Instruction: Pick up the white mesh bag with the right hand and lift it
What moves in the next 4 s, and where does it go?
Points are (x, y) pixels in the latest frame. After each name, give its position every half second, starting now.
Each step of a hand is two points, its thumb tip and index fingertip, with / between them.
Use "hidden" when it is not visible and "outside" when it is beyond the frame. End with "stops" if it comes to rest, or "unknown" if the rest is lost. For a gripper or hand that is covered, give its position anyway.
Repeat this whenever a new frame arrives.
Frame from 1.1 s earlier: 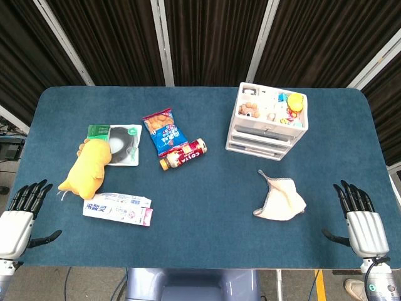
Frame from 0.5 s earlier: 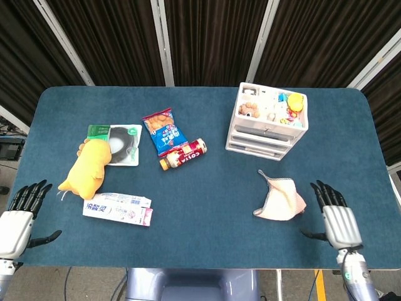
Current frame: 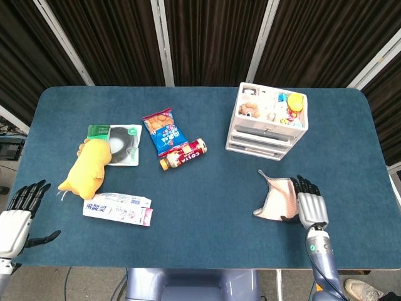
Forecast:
white mesh bag: (281, 199) (279, 201) (275, 201) (269, 187) (271, 177) (274, 169) (273, 166) (272, 169) (273, 169)
right robot hand: (281, 217)/(291, 178) (274, 213)/(282, 183) (273, 199)/(276, 188) (268, 186)/(273, 173) (270, 176)/(277, 162) (272, 167)/(279, 155) (272, 164)/(278, 152) (271, 167)/(276, 155) (271, 167)/(277, 156)

